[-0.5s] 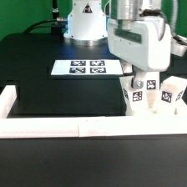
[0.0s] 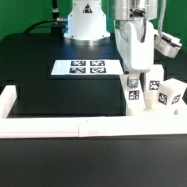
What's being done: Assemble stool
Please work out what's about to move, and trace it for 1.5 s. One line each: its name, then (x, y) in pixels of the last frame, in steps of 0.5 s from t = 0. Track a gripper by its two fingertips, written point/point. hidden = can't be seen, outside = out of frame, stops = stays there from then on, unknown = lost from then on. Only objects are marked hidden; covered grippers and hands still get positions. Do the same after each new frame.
white stool leg: (133, 93) (131, 89) stops
white stool leg: (169, 98) (162, 99) stops
white stool leg: (154, 85) (160, 84) stops
gripper: (130, 81)/(131, 86) (132, 77)/(127, 82) (132, 69)/(124, 78) (122, 50)/(114, 58)

